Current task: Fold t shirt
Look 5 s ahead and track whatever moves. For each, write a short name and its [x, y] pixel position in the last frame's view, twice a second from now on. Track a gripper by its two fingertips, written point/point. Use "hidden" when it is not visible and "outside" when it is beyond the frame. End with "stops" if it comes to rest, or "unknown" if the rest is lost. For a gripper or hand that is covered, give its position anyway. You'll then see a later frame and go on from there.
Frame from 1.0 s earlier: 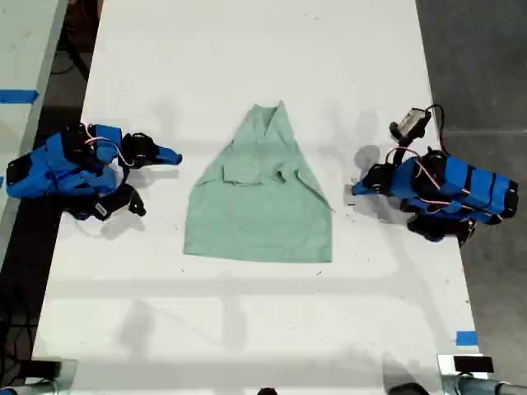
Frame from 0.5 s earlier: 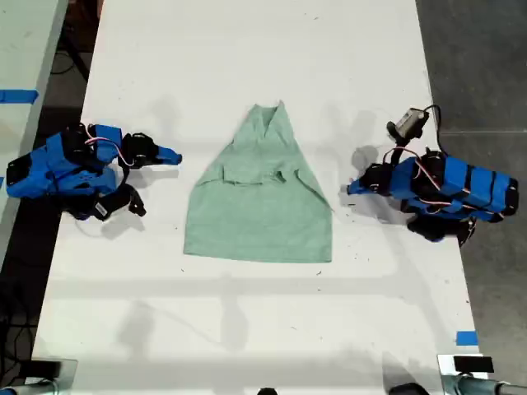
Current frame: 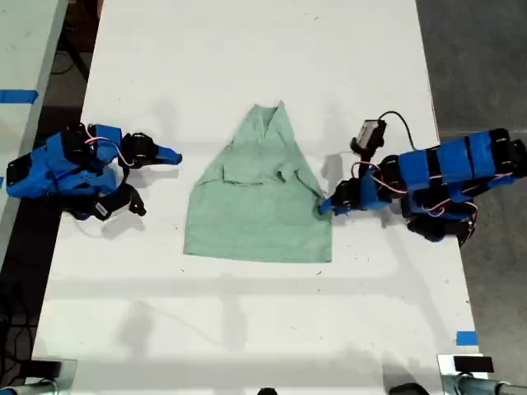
robot's right gripper: [331, 210]/[341, 212] [327, 225]/[338, 226] [330, 212]/[332, 212] [269, 220]/[273, 220] [297, 199]/[300, 199] [352, 196]/[353, 196] stops

